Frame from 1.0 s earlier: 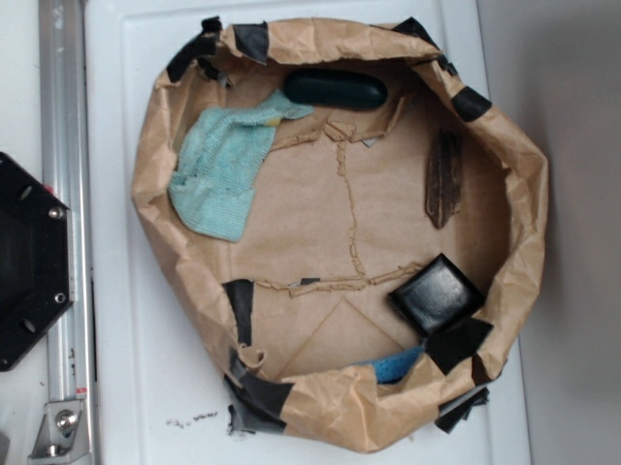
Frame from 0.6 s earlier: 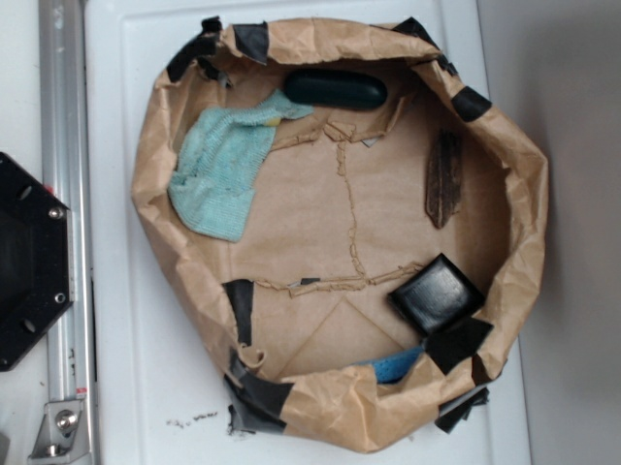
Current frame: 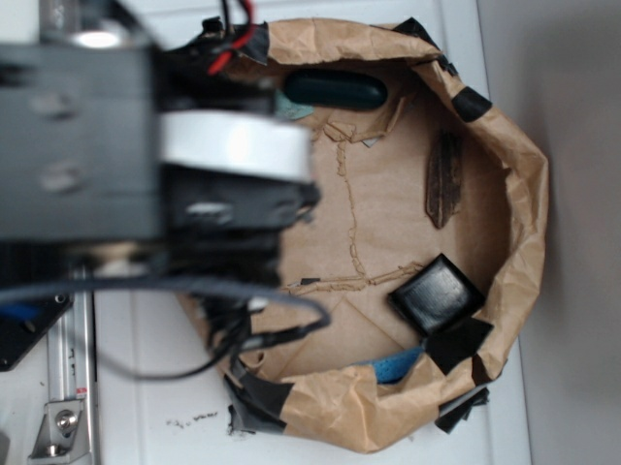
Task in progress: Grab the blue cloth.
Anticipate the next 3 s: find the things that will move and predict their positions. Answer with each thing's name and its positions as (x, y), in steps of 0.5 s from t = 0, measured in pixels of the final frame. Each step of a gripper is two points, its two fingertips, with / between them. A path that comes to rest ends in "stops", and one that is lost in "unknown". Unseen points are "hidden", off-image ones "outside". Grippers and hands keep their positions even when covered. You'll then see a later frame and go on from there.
light blue cloth: (225, 167) (225, 167) (225, 167) (230, 167) (228, 167) (217, 165) (211, 165)
robot's right gripper: (204, 156)/(227, 280) (271, 108)/(291, 207) (239, 170)/(250, 258) (254, 130)/(267, 209) (247, 146)/(257, 189) (237, 158)/(242, 181) (236, 153)/(240, 176)

